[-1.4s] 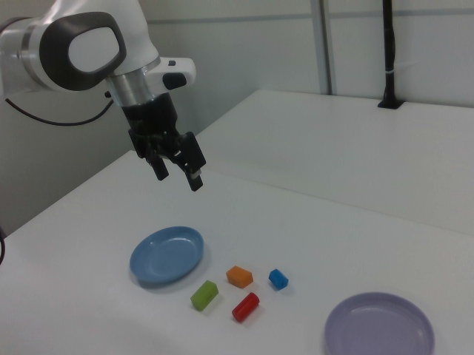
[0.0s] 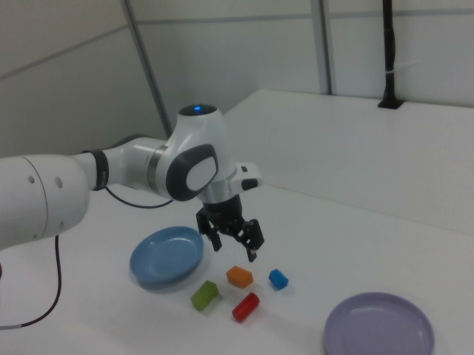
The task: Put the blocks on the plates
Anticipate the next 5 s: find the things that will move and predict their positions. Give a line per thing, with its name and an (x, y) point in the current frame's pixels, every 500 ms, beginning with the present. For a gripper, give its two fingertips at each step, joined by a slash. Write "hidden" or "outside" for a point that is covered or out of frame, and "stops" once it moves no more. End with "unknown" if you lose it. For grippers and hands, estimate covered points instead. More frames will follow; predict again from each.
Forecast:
orange block: (240, 277) (238, 268) (236, 259) (233, 251) (213, 249) (192, 248) (182, 246) (184, 245) (184, 245) hidden hidden
gripper: (253, 259)/(220, 250) (249, 277)/(221, 267) (247, 281)/(226, 273) (241, 255)/(226, 250) (183, 240)/(169, 237) (184, 240)/(169, 236) (189, 243)/(167, 238) (199, 242)/(175, 235) (229, 256)/(204, 246) (212, 291)/(185, 278) (208, 300)/(181, 287)

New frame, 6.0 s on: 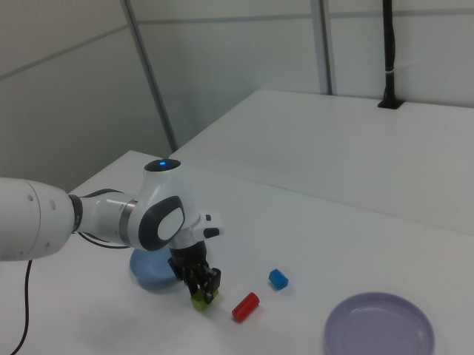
green block: (204, 295) (181, 273) (157, 250) (160, 256) (163, 262) (164, 266) (164, 266) (164, 266) (164, 266) hidden hidden
blue block: (278, 279) (278, 279) (278, 279) (278, 279) (278, 279) (278, 279) (278, 279) (279, 279) (280, 281) (317, 299) (355, 318)
gripper: (211, 301)/(196, 294) (210, 279)/(200, 275) (162, 253)/(153, 250) (167, 252)/(159, 250) (171, 250)/(154, 245) (233, 242)/(209, 233) (275, 263)/(250, 249) (289, 290)/(268, 272) (288, 290)/(278, 279) (316, 281)/(305, 273) (388, 327)/(370, 322)

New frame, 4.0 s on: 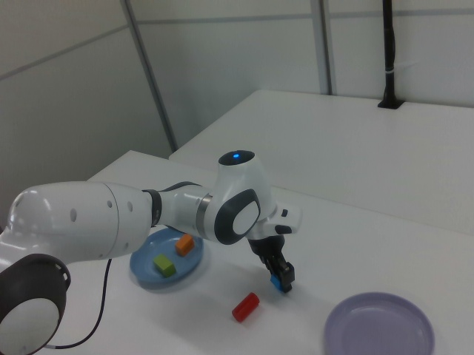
blue block: (280, 281) (317, 299) (355, 318) (384, 333) (385, 335) stops
red cylinder block: (246, 307) (246, 307) (246, 307) (246, 307) (246, 307) (246, 307) (246, 307) (246, 308) (255, 310) (296, 318) (337, 325)
gripper: (288, 290)/(278, 279) (316, 281)/(305, 273) (388, 327)/(370, 322) (398, 337)/(379, 332) (403, 335)/(373, 327) (360, 314)/(318, 302) (270, 294)/(238, 277) (255, 308)/(231, 296) (257, 312)/(246, 307) (318, 288)/(305, 283) (363, 328)/(347, 325)

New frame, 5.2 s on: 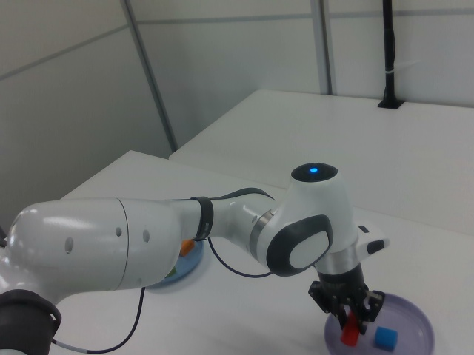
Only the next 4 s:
red cylinder block: (352, 328) (353, 333) (353, 337) (351, 337) stops
gripper: (363, 330)/(347, 327) (371, 328)/(342, 322) (328, 265)/(293, 251) (232, 206)/(204, 192) (229, 205)/(199, 192) (230, 205)/(200, 192) (205, 192)/(174, 183) stops

